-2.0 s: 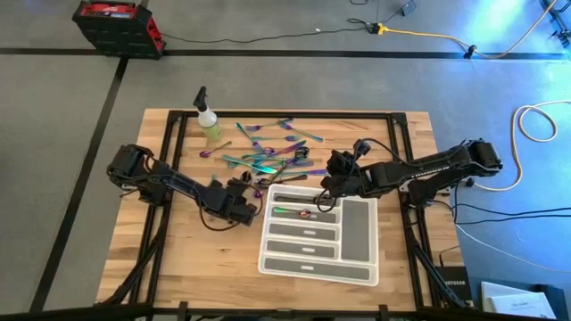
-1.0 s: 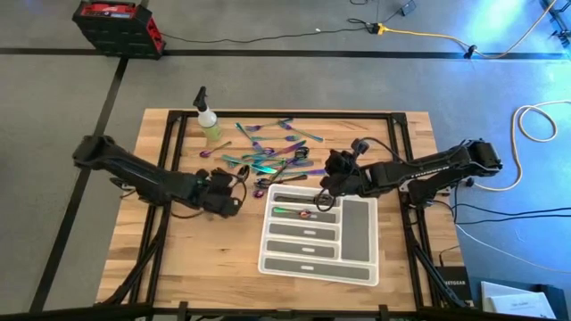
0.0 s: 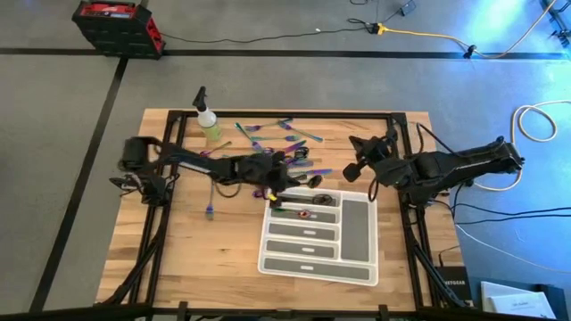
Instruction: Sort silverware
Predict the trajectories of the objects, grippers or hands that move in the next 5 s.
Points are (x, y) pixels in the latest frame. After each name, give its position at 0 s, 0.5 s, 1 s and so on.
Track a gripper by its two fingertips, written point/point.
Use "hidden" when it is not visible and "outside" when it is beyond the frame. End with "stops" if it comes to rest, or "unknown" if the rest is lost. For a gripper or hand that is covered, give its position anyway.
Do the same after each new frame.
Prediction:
black spoon: (294, 185) (305, 196) stops
robot's left gripper: (301, 184)/(301, 184) (308, 191)/(308, 191) (306, 192)/(306, 192) (306, 197)/(306, 197) (304, 197)/(304, 197) (305, 196)/(305, 196) (303, 195)/(303, 198) (307, 190)/(306, 197) (289, 174)/(289, 181) (270, 166)/(271, 173) (269, 164)/(270, 171)
robot's right gripper: (350, 138)/(350, 138) (345, 151)/(345, 151) (330, 183)/(330, 183) (329, 177)/(329, 177) (329, 179)/(329, 179) (329, 179)/(329, 179) (329, 179)/(329, 179) (329, 179)/(329, 179) (333, 157)/(333, 157) (321, 148)/(321, 148) (295, 150)/(295, 150)

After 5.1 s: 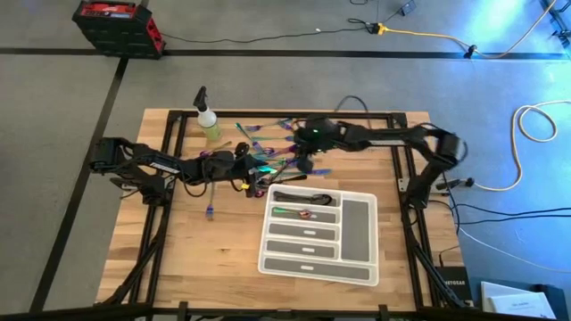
large iridescent fork: (286, 162) (286, 162) (286, 162) (286, 162) (286, 162) (286, 162) (284, 159) (279, 154) (275, 149) (273, 145) (272, 143)
black spoon: (288, 165) (288, 165) (288, 165) (288, 165) (288, 165) (287, 163) (286, 160) (286, 157) (286, 153) (286, 150) (290, 149)
robot's right gripper: (289, 150)/(289, 150) (280, 159)/(280, 159) (279, 160)/(279, 157) (279, 161)/(279, 158) (281, 161)/(281, 159) (283, 161)/(283, 160) (283, 161)/(283, 161) (277, 153)/(277, 153) (267, 141)/(267, 141) (270, 144)/(270, 144) (263, 142)/(263, 142)

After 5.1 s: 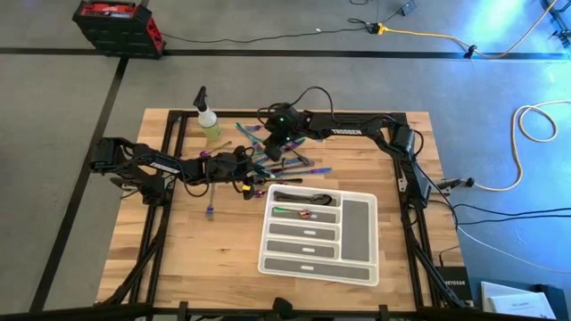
large iridescent fork: (272, 143) (284, 134) (304, 171) (311, 207) (303, 228) stops
iridescent fork: hidden (300, 131) (300, 131) (300, 131) (300, 131) (300, 131) (300, 131) (300, 131) (300, 131) (297, 127) (294, 121)
robot's right gripper: (263, 143)/(263, 143) (285, 137)/(285, 137) (319, 161)/(319, 161) (313, 215)/(313, 215) (307, 229)/(307, 229) (306, 229)/(306, 226) (290, 156)/(292, 151) (294, 126)/(295, 124) (293, 132)/(295, 129) (296, 133)/(299, 127) (299, 132)/(299, 132)

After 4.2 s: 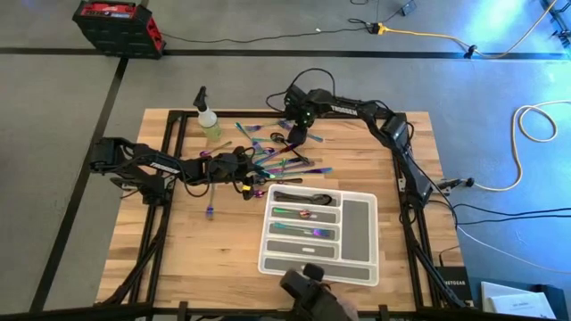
iridescent fork: (300, 131) (296, 125) (292, 119) (288, 112) (274, 125) (272, 136) (272, 142) (273, 148) (273, 150) stops
robot's left gripper: (264, 169)/(266, 175) (264, 169)/(266, 175) (264, 169)/(266, 175) (265, 170)/(266, 176) (266, 156)/(269, 162) (270, 155)/(274, 161) (273, 157)/(276, 163) (274, 153)/(277, 159) (276, 153)/(277, 155) stops
robot's right gripper: (296, 132)/(299, 126) (297, 133)/(299, 129) (299, 132)/(299, 132) (287, 114)/(287, 114) (273, 120)/(273, 120) (271, 143)/(271, 143) (274, 140)/(274, 140) (274, 141)/(274, 141) (273, 141)/(273, 141) (273, 142)/(273, 142) (275, 147)/(279, 143)

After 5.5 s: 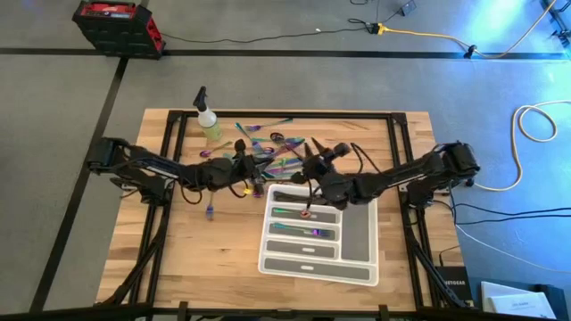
iridescent fork: (273, 161) (279, 183) (285, 204) (294, 226) (298, 231) stops
robot's left gripper: (274, 160)/(275, 160) (275, 187)/(275, 187) (279, 216)/(279, 216) (277, 228)/(277, 228) (282, 234)/(282, 234) (279, 232)/(279, 232) (280, 231)/(280, 231) (282, 224)/(281, 229) (289, 195)/(289, 201) (228, 166)/(232, 170) (220, 182)/(224, 183)
robot's right gripper: (306, 143)/(311, 139) (348, 139)/(353, 136) (358, 139)/(363, 135) (358, 139)/(364, 135) (357, 139)/(363, 135) stops

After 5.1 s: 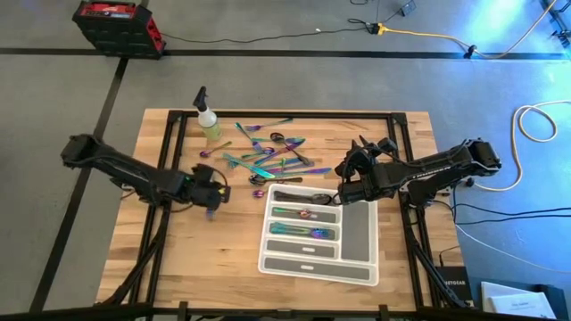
small iridescent fork: (211, 197) (213, 198) (215, 199) (226, 188) (239, 174) (252, 160) (259, 161) (263, 159) (257, 149) (251, 138) (246, 129)
robot's left gripper: (217, 184)/(222, 185) (211, 188)/(216, 189) (214, 196)/(217, 197) (230, 188)/(230, 188) (252, 164)/(252, 164) (256, 162)/(256, 162) (265, 162)/(265, 162) (265, 162)/(265, 162) (250, 145)/(250, 145) (249, 140)/(249, 140) (254, 132)/(254, 132)
robot's right gripper: (354, 140)/(359, 137) (353, 141)/(358, 137) (353, 140)/(358, 137) (339, 146)/(344, 142) (285, 178)/(287, 172) (269, 181)/(271, 176) (266, 174)/(267, 170) (271, 166)/(271, 163) (277, 166)/(280, 162) (269, 168)/(271, 164) (264, 163)/(266, 161)

